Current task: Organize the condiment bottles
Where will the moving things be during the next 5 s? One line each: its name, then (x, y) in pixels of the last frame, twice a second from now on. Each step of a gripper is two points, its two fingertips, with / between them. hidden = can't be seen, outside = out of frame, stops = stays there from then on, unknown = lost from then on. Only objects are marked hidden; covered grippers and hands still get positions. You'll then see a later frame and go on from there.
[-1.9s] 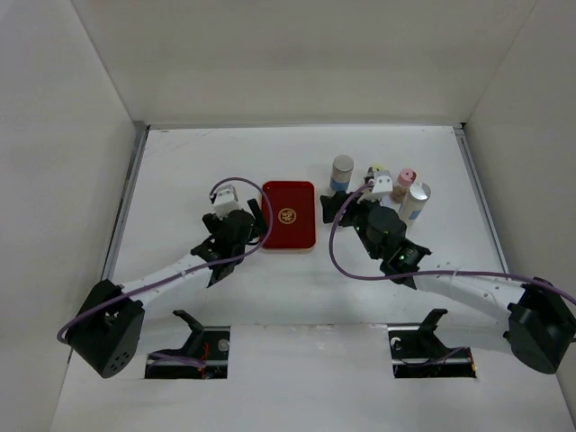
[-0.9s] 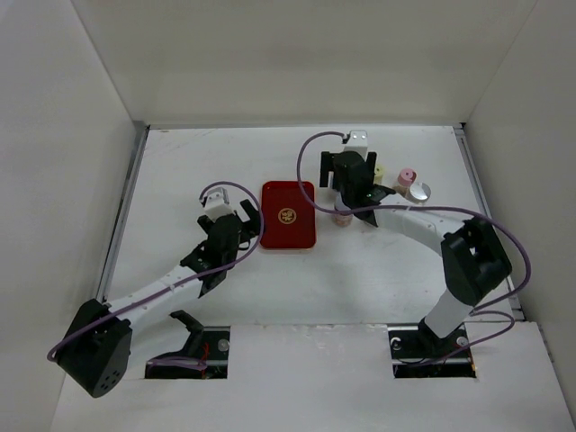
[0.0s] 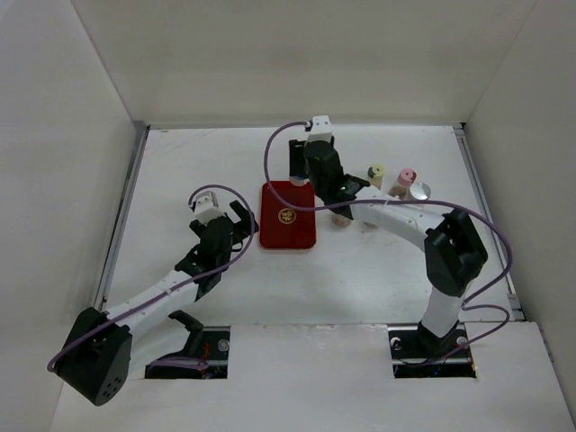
tall silver-lidded bottle with blue label: (300, 166) (284, 177) (275, 185) stops
short white-lidded jar: (342, 212) (342, 212) (342, 212) (342, 212) (342, 212) hidden (303, 193) stops
robot's right gripper: (294, 156)/(314, 153) (270, 171)/(289, 167) (261, 175)/(288, 168) (322, 172)/(351, 172) (332, 203)/(357, 203) (327, 192)/(348, 192) (294, 186)/(314, 183) (290, 182)/(314, 179) (356, 182)/(372, 186) (369, 201)/(396, 210) (369, 200)/(390, 206)

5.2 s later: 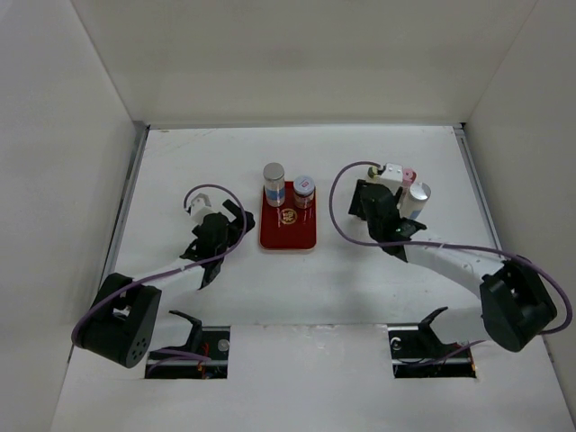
tall silver-lidded bottle with blue label: (414, 203) (414, 203) (414, 203) (414, 203) (414, 203) hidden (355, 205) (279, 220) (274, 221) stops
robot's right gripper: (355, 198)/(376, 201) (275, 206)/(296, 201) (263, 204)/(286, 198) (315, 185)/(344, 183) (413, 173)/(443, 187) (409, 189)/(428, 197) (327, 187)/(348, 186) (266, 211)/(285, 204) (260, 206)/(288, 194) (363, 152)/(383, 157) (365, 166)/(385, 170)

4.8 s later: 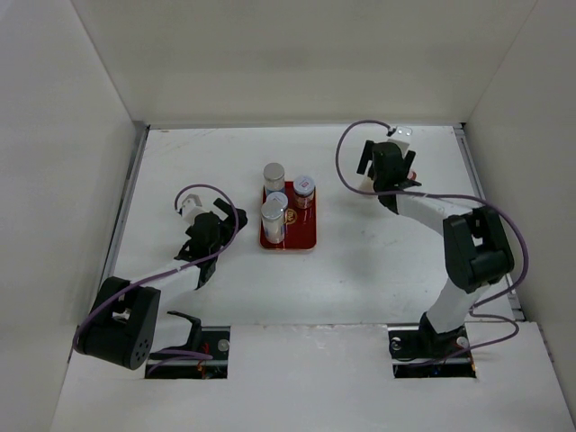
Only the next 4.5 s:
yellow-capped shaker bottle: (373, 181) (370, 179) (307, 202) (304, 208) stops
pink-capped shaker bottle: (403, 185) (403, 185) (403, 185) (403, 185) hidden (401, 184) (359, 196) (304, 227) (301, 232) (301, 232)
robot's right gripper: (368, 161)/(394, 167) (366, 168)/(381, 171) (302, 188)/(318, 186) (290, 197)/(313, 194) (372, 159)/(401, 169) (398, 172)/(416, 180) (354, 185)/(370, 188) (297, 217)/(313, 213) (295, 218)/(323, 211) (345, 205)/(367, 209)

